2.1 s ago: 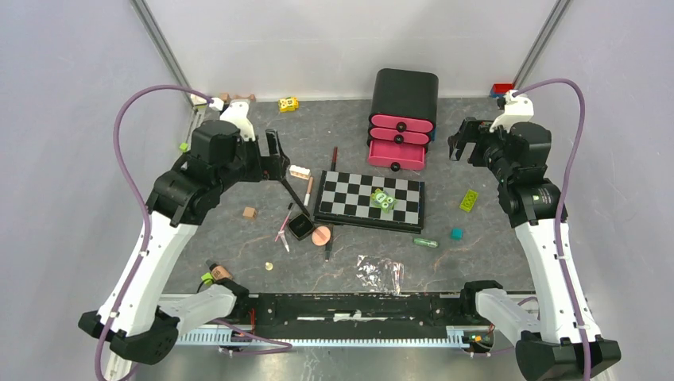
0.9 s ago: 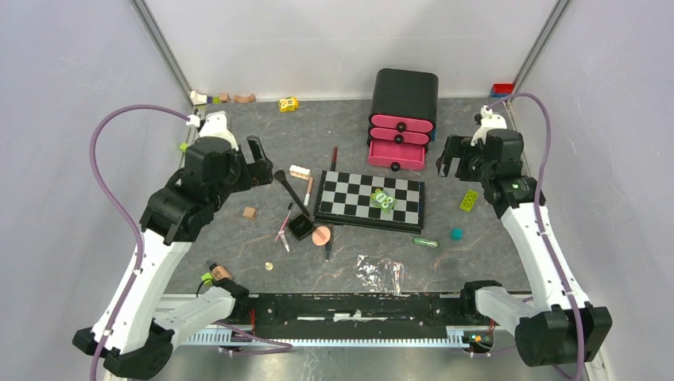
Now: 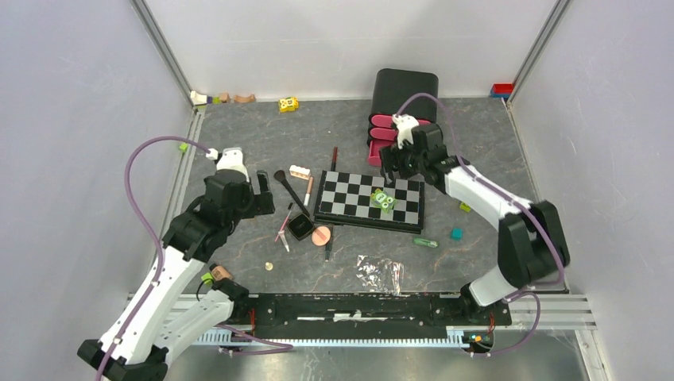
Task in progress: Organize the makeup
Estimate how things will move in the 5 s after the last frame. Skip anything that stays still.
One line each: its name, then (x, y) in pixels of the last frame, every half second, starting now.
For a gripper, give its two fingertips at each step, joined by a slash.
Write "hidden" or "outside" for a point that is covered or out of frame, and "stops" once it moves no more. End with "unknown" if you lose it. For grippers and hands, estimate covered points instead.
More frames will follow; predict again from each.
robot's left gripper: (237, 198)/(270, 194) (230, 202)/(263, 199) (229, 202)/(263, 199) (229, 202)/(262, 200) (229, 203)/(263, 200) (228, 203)/(261, 200) (234, 202)/(267, 200) (268, 212)/(296, 207) (280, 233)/(306, 221) stops
robot's right gripper: (383, 172)/(406, 162) (382, 154)/(403, 148) (388, 148)/(405, 148) (390, 156)/(406, 157) (391, 166)/(407, 167) (391, 163)/(409, 163) (381, 170)/(403, 163) (386, 197)/(408, 189) (393, 202)/(416, 197) (396, 206)/(419, 202) (396, 207)/(420, 203)

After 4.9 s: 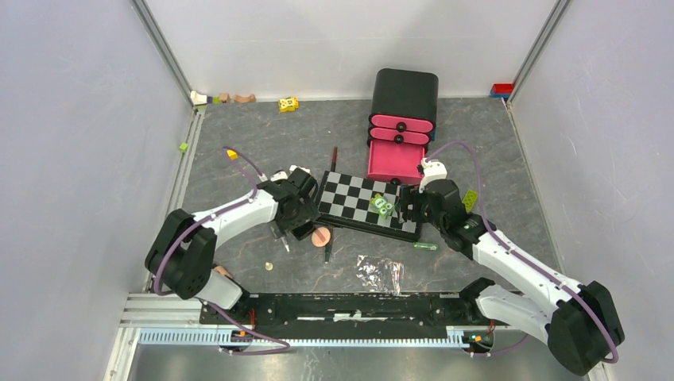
black square compact: (301, 226) (298, 218) (295, 210) hidden hidden hidden hidden hidden hidden hidden hidden
robot's left gripper: (286, 232)/(311, 219) (288, 232)/(308, 222) (282, 219)/(302, 209) (325, 198)/(348, 197) (368, 167)/(390, 170) (381, 166)/(401, 171) (379, 158)/(399, 162) stops
robot's right gripper: (396, 207)/(420, 203) (397, 207)/(421, 203) (402, 204)/(427, 201) (407, 205)/(432, 202) (420, 204)/(448, 202) (431, 207)/(461, 205) stops

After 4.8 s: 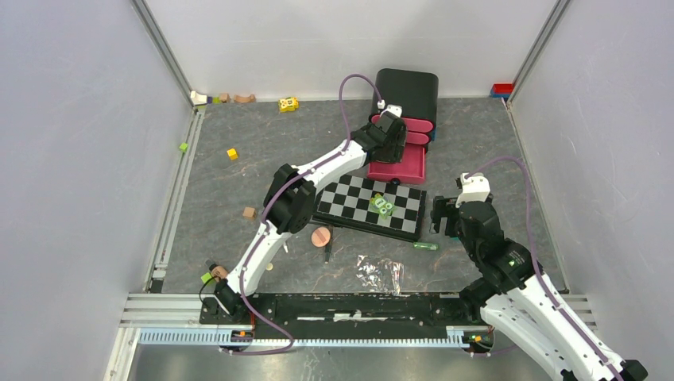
robot's left gripper: (378, 153)/(398, 157) (376, 154)/(398, 159) (372, 146)/(396, 152) (324, 131)/(355, 136) (249, 195)/(283, 194) (249, 203)/(283, 200) (244, 207)/(275, 199) (238, 205)/(269, 198) (241, 204)/(272, 198) (244, 214)/(273, 200) (216, 245)/(237, 222)
robot's right gripper: (431, 212)/(461, 210) (431, 212)/(461, 210) (431, 212)/(461, 210) (429, 210)/(459, 207) (425, 203)/(455, 200) (421, 206)/(450, 204) (411, 207)/(438, 202) (381, 224)/(403, 212) (354, 233)/(375, 218) (347, 223)/(371, 212) (351, 222)/(375, 211)

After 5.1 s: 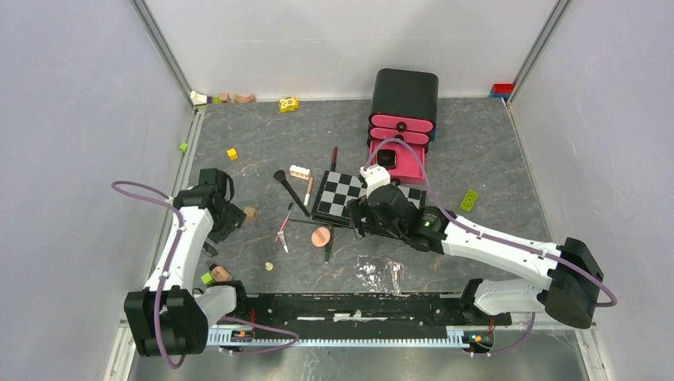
beige foundation bottle: (219, 272) (219, 272) (219, 272) (225, 267) (230, 257) (240, 233) (291, 214) (334, 210) (348, 211) (360, 212) (361, 214)
robot's left gripper: (215, 252)/(236, 228) (206, 267)/(219, 240) (208, 273)/(219, 246) (213, 275)/(222, 253) (223, 262)/(225, 256) (216, 226)/(218, 220) (294, 205)/(299, 202) (341, 194)/(347, 192) (356, 197)/(361, 195) (361, 201)/(367, 200) (362, 202)/(367, 201)
robot's right gripper: (352, 223)/(377, 211) (360, 229)/(384, 216) (360, 229)/(384, 216) (360, 230)/(384, 217) (360, 230)/(384, 217) (365, 225)/(390, 212) (361, 221)/(387, 208) (351, 218)/(370, 211) (350, 219)/(364, 214) stops

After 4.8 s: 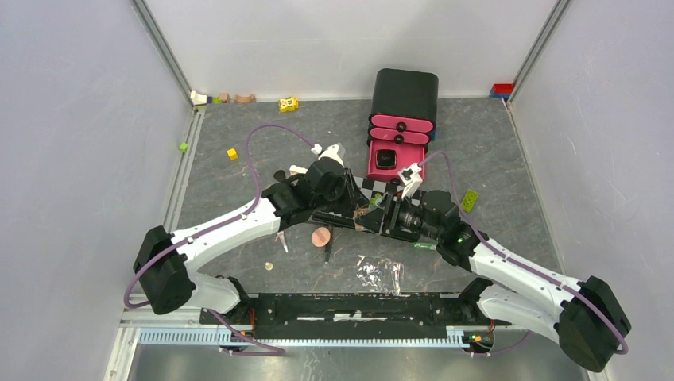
robot's left gripper: (362, 202)/(367, 201) (362, 202)/(367, 201) (357, 201)/(374, 199) (329, 187)/(354, 185) (275, 184)/(304, 184) (257, 184)/(286, 187) (245, 199)/(274, 202) stops
robot's right gripper: (356, 220)/(365, 217) (358, 220)/(364, 219) (360, 221)/(366, 220) (376, 211)/(385, 210) (400, 180)/(410, 179) (405, 170)/(415, 168) (410, 165)/(420, 162) (410, 164)/(419, 159) (406, 168)/(415, 162) stops

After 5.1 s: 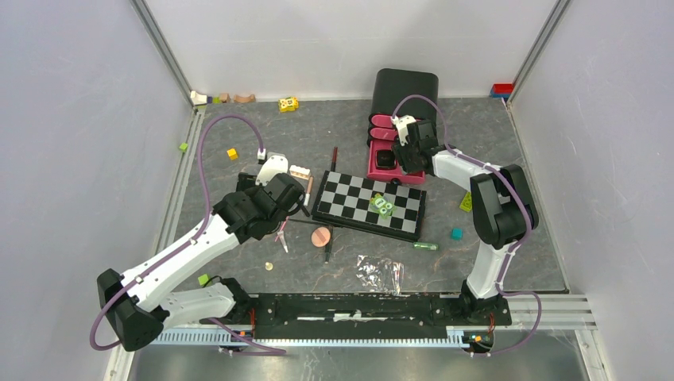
pink bottom drawer: (396, 163) (396, 163) (396, 163) (396, 163) (396, 162) (395, 161) (395, 158) (396, 154) (397, 150) stops
robot's right gripper: (405, 167)/(418, 161) (404, 158)/(418, 153) (403, 167)/(418, 166) (392, 180)/(405, 181) (392, 182)/(403, 183) (392, 179)/(402, 181) (388, 169)/(399, 171) (388, 162)/(400, 163) (391, 156)/(401, 156) (391, 150)/(401, 149) (392, 149)/(402, 148)

